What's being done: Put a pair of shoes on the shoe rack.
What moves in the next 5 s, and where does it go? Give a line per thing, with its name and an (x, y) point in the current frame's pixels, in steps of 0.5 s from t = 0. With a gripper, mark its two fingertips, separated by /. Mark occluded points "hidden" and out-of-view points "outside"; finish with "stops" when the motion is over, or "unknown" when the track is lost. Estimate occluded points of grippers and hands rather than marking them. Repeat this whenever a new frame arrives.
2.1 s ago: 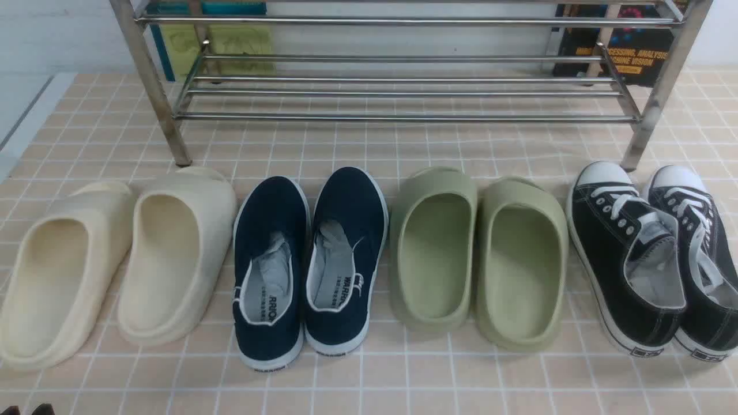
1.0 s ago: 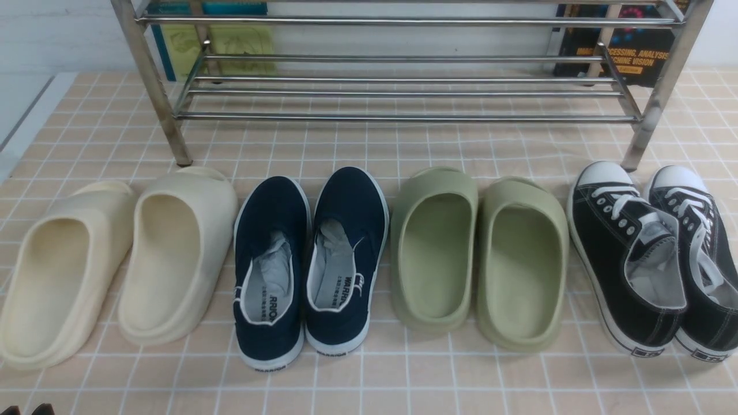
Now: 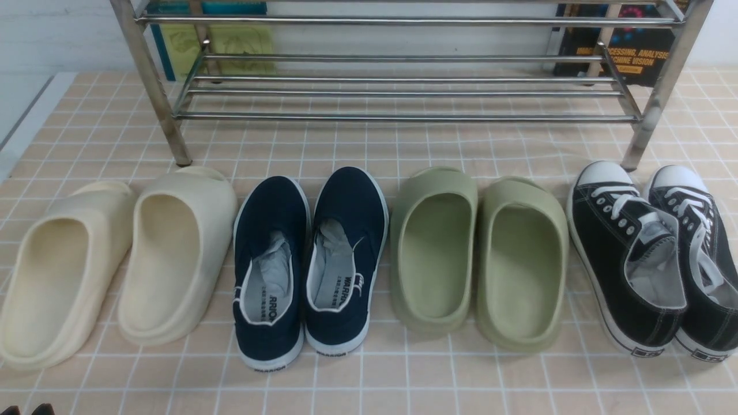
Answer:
black lace-up sneaker: (627, 258) (627, 258) (628, 258) (627, 238) (600, 151) (576, 110) (554, 99) (531, 87) (522, 83) stops
black lace-up sneaker: (695, 262) (695, 262) (695, 262) (695, 262) (695, 262) (695, 262) (695, 262) (695, 262) (695, 262) (695, 262) (675, 221)
robot's right gripper: outside outside (599, 255)/(642, 246) (614, 269)/(615, 269) (591, 172)/(593, 172) (525, 103)/(526, 102) (496, 95)/(500, 94) (487, 73)/(526, 66) (574, 70)/(623, 56) (682, 246)/(737, 242) (688, 264)/(691, 264)

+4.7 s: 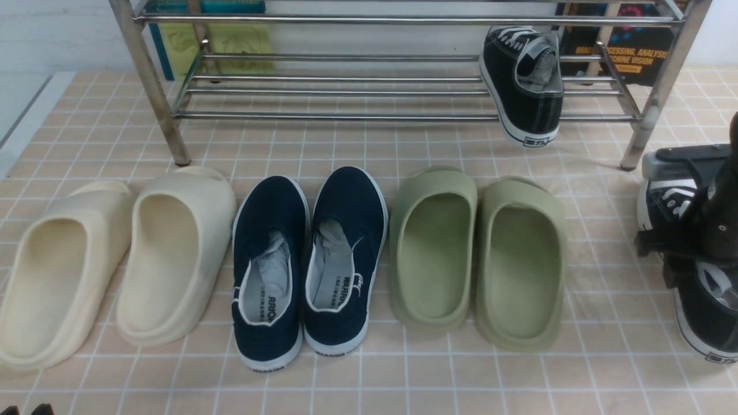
black lace-up sneaker: (695, 262) (661, 194) (626, 126) (605, 83) (604, 75) (603, 73) (604, 74) (602, 76) (597, 81) stops
robot's right gripper: (666, 276)/(706, 274) (674, 238)/(677, 238) (609, 107)/(612, 107) (581, 98)/(583, 97) (577, 79)/(591, 74) (600, 42)/(632, 32) (601, 73)/(627, 65) (592, 83)/(595, 82) (572, 71)/(591, 68) outside outside

